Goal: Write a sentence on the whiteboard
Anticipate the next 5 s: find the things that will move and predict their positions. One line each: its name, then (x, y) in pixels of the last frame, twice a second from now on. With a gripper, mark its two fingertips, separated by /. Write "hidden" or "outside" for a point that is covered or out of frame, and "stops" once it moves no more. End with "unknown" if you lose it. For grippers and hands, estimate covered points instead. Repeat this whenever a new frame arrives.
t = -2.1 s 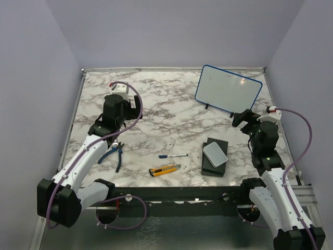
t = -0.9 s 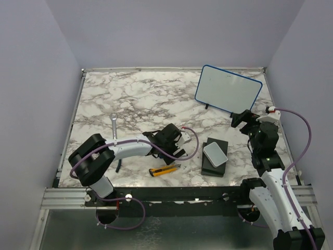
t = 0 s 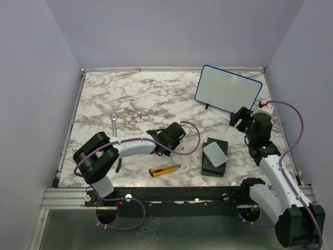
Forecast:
blue-framed whiteboard: (228, 90) (228, 90) (228, 90) (228, 90) (228, 90) (227, 93) (226, 96) (225, 101) stops
robot's left gripper: (168, 147)/(170, 150) (170, 145)/(175, 151) (163, 130)/(170, 135) (161, 126)/(169, 131) (160, 127)/(168, 132) (162, 128)/(169, 133) (161, 128)/(169, 133) (161, 128)/(168, 133) (159, 127)/(169, 135) (159, 136)/(167, 144) (162, 148)/(166, 153)
robot's right gripper: (232, 115)/(245, 120) (210, 112)/(221, 114) (203, 108)/(210, 109) (204, 106)/(209, 107) (205, 107)/(208, 107) (205, 107)/(207, 107) (204, 112)/(206, 112) (201, 118)/(203, 118) (197, 119)/(206, 121) (197, 113)/(212, 115) (204, 111)/(218, 113)

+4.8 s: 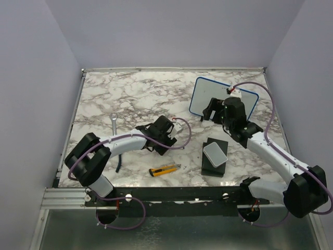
white marker pen: (172, 148) (174, 147) (179, 142) hidden hidden hidden hidden hidden hidden hidden (190, 118)
robot's left gripper: (161, 145)/(166, 151) (166, 152)/(167, 154) (170, 151)/(171, 152) (176, 150)/(176, 150) (178, 153)/(179, 154) (179, 155)/(179, 156) (179, 156)/(179, 156) (178, 156)/(178, 157) (178, 156)/(178, 157) (164, 126)/(178, 139) (163, 115)/(172, 109)
robot's right gripper: (204, 111)/(218, 113) (203, 113)/(217, 114) (201, 122)/(213, 122) (192, 137)/(197, 136) (186, 147)/(189, 146) (184, 151)/(186, 150) (184, 152)/(185, 151) (183, 153)/(185, 152) (184, 152)/(184, 152) (188, 137)/(188, 137) (192, 120)/(192, 120)

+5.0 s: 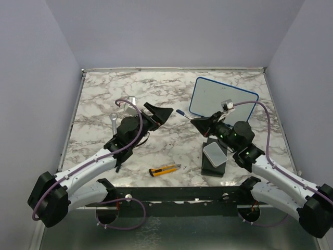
white marker pen: (190, 118) (188, 118) (186, 119) (185, 119) (184, 121) (185, 123) (185, 124) (187, 125) (189, 126) (193, 125) (200, 125)
blue marker cap: (180, 112) (177, 112) (175, 112) (174, 111) (173, 114) (173, 116) (173, 117) (166, 115) (158, 113) (150, 113) hidden
robot's left gripper: (163, 114)/(172, 108) (169, 110)/(172, 103) (173, 109)/(174, 105) (173, 108)/(174, 107) (172, 110)/(172, 110) (172, 112)/(172, 112) (172, 114)/(172, 113) (172, 115)/(172, 114) (157, 108)/(157, 108) (146, 112)/(146, 111) (154, 128)/(155, 127)
robot's right gripper: (192, 120)/(192, 119) (188, 116)/(188, 116) (184, 118)/(185, 118) (183, 119)/(183, 119) (184, 120)/(184, 120) (184, 122)/(185, 122) (185, 124)/(185, 123) (185, 125)/(185, 125) (188, 127)/(189, 127) (197, 127)/(197, 127) (203, 125)/(203, 125)

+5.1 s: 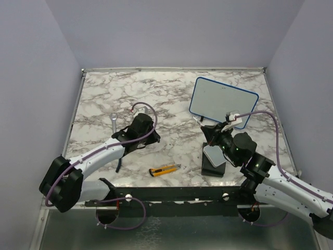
white marker pen: (201, 124) (204, 122) (206, 120) (209, 116) (209, 103) (208, 94) (206, 95) stops
robot's left gripper: (158, 137)/(159, 136) (163, 152)/(164, 152) (160, 150)/(169, 150) (157, 120)/(172, 122) (173, 105)/(183, 106) (185, 103)/(191, 106) (188, 101)/(192, 103) stops
robot's right gripper: (203, 126)/(203, 126) (203, 126)/(204, 126) (203, 126)/(203, 126) (211, 118)/(212, 117) (211, 102)/(211, 102) (208, 94)/(209, 94) (206, 95)/(206, 95) (206, 93)/(207, 93) (207, 94)/(207, 94) (206, 94)/(207, 94) (206, 98)/(207, 98)

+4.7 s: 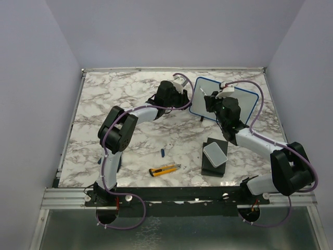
robot's left gripper: (189, 102)/(192, 103) (188, 102)/(191, 104) (188, 102)/(191, 104) (188, 102)/(191, 104) (188, 102)/(191, 104) (188, 102)/(191, 104) (188, 102)/(191, 104) (186, 103)/(191, 105) (176, 96)/(187, 100) (159, 102)/(172, 104) (156, 102)/(169, 104)

